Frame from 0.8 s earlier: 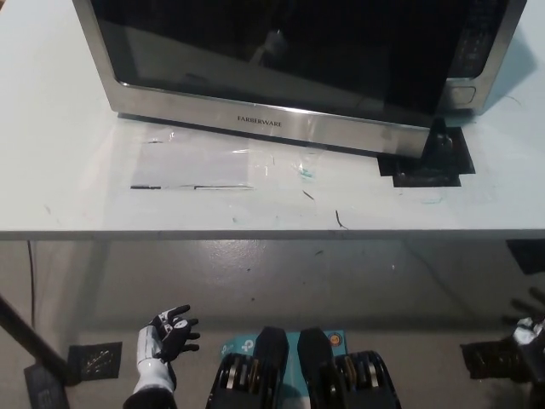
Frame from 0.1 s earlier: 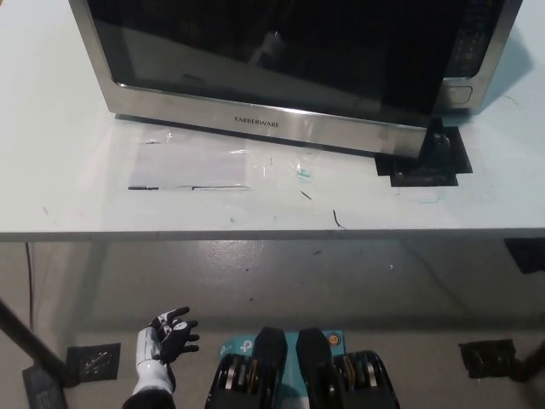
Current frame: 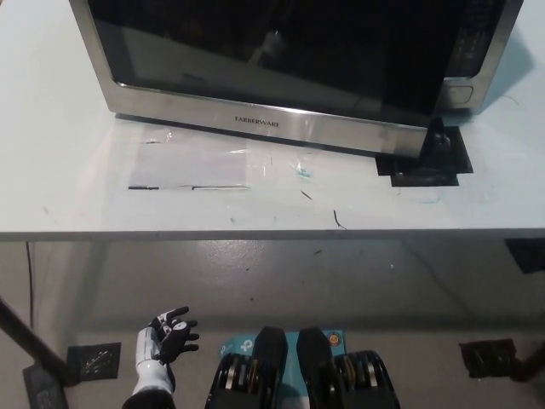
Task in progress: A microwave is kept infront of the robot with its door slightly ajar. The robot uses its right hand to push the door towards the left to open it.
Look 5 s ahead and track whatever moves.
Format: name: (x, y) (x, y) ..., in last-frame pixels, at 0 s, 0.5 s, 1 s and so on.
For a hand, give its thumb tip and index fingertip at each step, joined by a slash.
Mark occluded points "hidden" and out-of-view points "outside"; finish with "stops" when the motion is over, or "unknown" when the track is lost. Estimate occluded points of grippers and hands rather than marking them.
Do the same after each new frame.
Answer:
steel-framed glass microwave door: (269, 56) (269, 56) (269, 56) (263, 57) (249, 81) (231, 106) (193, 133) (112, 169) (46, 175) (37, 155) (31, 141)
left robot hand: (178, 322)/(189, 308) (180, 325)/(192, 313) (180, 325)/(192, 312) (180, 323)/(192, 310) (181, 319)/(192, 306) (182, 317)/(193, 303) (183, 315)/(195, 301) (188, 305)/(201, 293) (191, 301)/(204, 288) stops
right robot hand: outside (519, 68)/(525, 19) (453, 75)/(489, 49) (445, 73)/(477, 46) (414, 134)/(442, 99) (374, 198)/(391, 156) (303, 259)/(300, 214) (229, 285)/(212, 258) (209, 295)/(190, 266) (369, 301)/(358, 270) (495, 310)/(493, 277)

